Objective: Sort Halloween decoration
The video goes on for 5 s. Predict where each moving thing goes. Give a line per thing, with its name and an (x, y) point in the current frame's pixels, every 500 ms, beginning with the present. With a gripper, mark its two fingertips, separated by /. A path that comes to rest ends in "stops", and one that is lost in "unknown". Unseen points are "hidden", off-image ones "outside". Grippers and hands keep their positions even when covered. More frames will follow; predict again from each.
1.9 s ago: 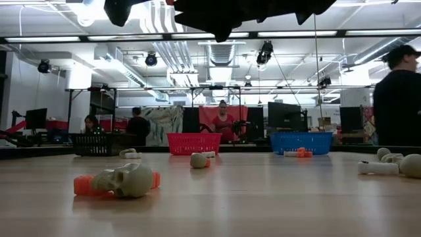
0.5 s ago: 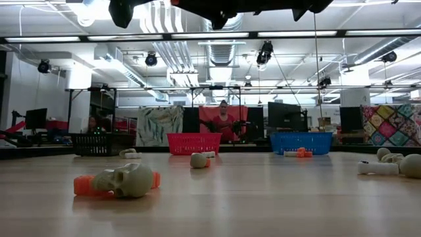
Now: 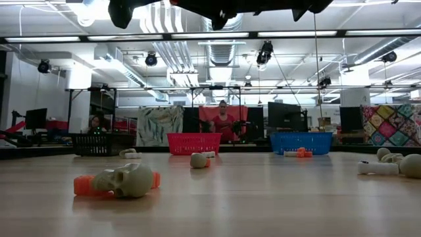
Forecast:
robot's left gripper: outside (169, 12)/outside (165, 16)/(167, 4) (165, 18)/(167, 7) (164, 19)/(167, 8) (167, 28)/(171, 19) (171, 36)/(175, 29) (168, 27)/(172, 20) (169, 31)/(174, 24) stops
robot's right gripper: outside (187, 29)/(188, 29) (269, 114)/(270, 114) (303, 141)/(303, 141) (298, 140)/(300, 140) (289, 116)/(293, 116) (264, 95)/(267, 97) (284, 133)/(287, 134) (290, 147)/(293, 146) (286, 152)/(289, 150) (290, 160)/(292, 157)

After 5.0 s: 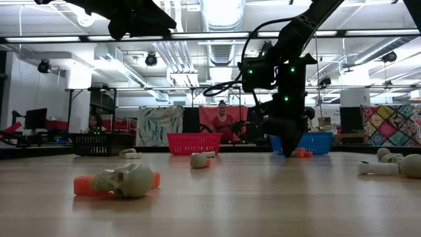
white toy bone: (291, 154) (285, 146) (250, 114) (214, 82) (206, 66) (204, 54) (204, 52) (197, 54) hidden hidden (112, 129)
robot's left gripper: (169, 32)/(174, 27) (169, 32)/(175, 27) (174, 30)/(174, 21) (167, 54)/(167, 46) (192, 56)/(191, 47) (199, 49)/(198, 40) (201, 46)/(201, 45) (199, 46)/(199, 46) (145, 92)/(145, 92) (115, 115)/(115, 115) (110, 125)/(112, 129)
robot's right gripper: (290, 160)/(292, 157) (283, 145)/(283, 145) (232, 102)/(232, 102) (209, 76)/(209, 76) (205, 48)/(205, 48) (206, 44)/(206, 44) (205, 44)/(205, 44) (206, 41)/(204, 52) (205, 37)/(204, 50) (205, 41)/(204, 52) (205, 41)/(204, 53)

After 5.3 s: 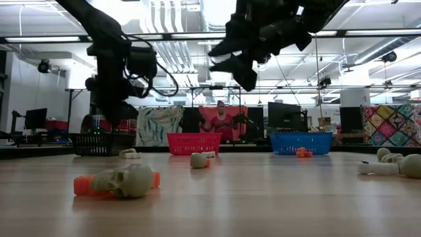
small toy skull: (383, 155) (383, 155) (383, 155) (383, 155) (383, 155) (383, 155) hidden hidden hidden (346, 140) (288, 120)
robot's left gripper: (110, 121)/(114, 126) (137, 94)/(141, 97) (154, 76)/(158, 77) (155, 77)/(158, 78) (155, 79)/(158, 81) (154, 80)/(157, 81) (154, 79)/(157, 81) (155, 79)/(158, 80) (156, 78)/(159, 80) (158, 77)/(161, 78) (157, 73)/(161, 74)
robot's right gripper: (210, 55)/(211, 67) (231, 100)/(237, 108) (301, 135)/(308, 136) (359, 133)/(364, 130) (370, 128)/(376, 125) (380, 143)/(391, 140) (383, 161)/(396, 158) (381, 162)/(388, 160) (380, 161)/(384, 160) (352, 147)/(355, 148) (255, 98)/(256, 101)

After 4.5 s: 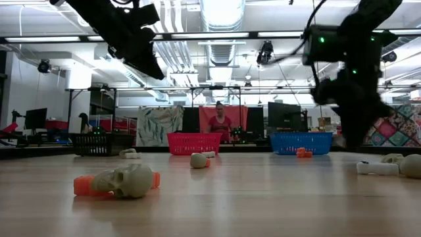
small toy skull: (346, 140) (288, 120) (229, 100) (211, 109) (212, 120) hidden hidden hidden hidden hidden hidden
robot's left gripper: (158, 77)/(161, 78) (157, 73)/(161, 74) (150, 75)/(153, 75) (132, 96)/(131, 98) (134, 90)/(134, 91) (136, 87)/(137, 87) (140, 79)/(141, 78) (107, 78)/(105, 74) outside outside outside
robot's right gripper: (352, 147)/(355, 148) (255, 98)/(256, 101) (222, 98)/(224, 99) (210, 115)/(212, 115) (211, 125)/(213, 126) (209, 125)/(214, 126) (214, 116)/(218, 118) (225, 104)/(226, 106) (239, 93)/(238, 97) (236, 89)/(236, 93) (236, 89)/(235, 93)

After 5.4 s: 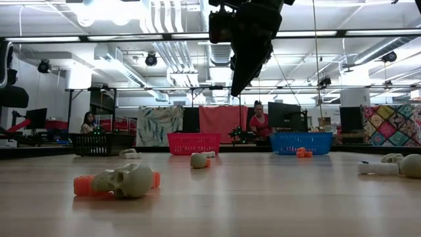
white toy bone: hidden hidden hidden (114, 93) (121, 120) hidden hidden hidden hidden hidden hidden
robot's left gripper: outside outside (65, 79)/(65, 79) (116, 93)/(116, 93) (114, 119)/(114, 119) (112, 141)/(112, 141) (112, 143)/(112, 144) (105, 140)/(106, 142) (123, 117)/(125, 118) (157, 76)/(159, 74) (163, 54)/(165, 52)
robot's right gripper: (236, 88)/(236, 92) (252, 93)/(250, 97) (268, 94)/(266, 97) (267, 89)/(265, 93) (264, 87)/(262, 91) (262, 86)/(261, 91) (260, 86)/(259, 90) (256, 84)/(255, 88) (241, 83)/(240, 87) (232, 96)/(232, 100) (216, 90)/(215, 94)

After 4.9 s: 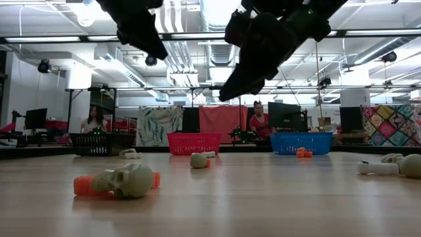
small toy skull: (199, 161) (199, 161) (199, 161) (199, 161) (199, 161) (199, 161) (199, 161) (199, 161) (199, 161) (197, 160) (188, 150)
robot's left gripper: (163, 58)/(165, 56) (158, 48)/(159, 47) (151, 63)/(153, 62) (154, 58)/(157, 58) stops
robot's right gripper: (222, 93)/(221, 97) (200, 88)/(199, 92) (203, 84)/(199, 92) (195, 90)/(192, 97) (197, 137)/(193, 137) (199, 139)/(193, 139) (195, 137)/(191, 136) (197, 161)/(192, 157) (198, 162)/(193, 157) (197, 161)/(194, 158) (187, 147)/(185, 145)

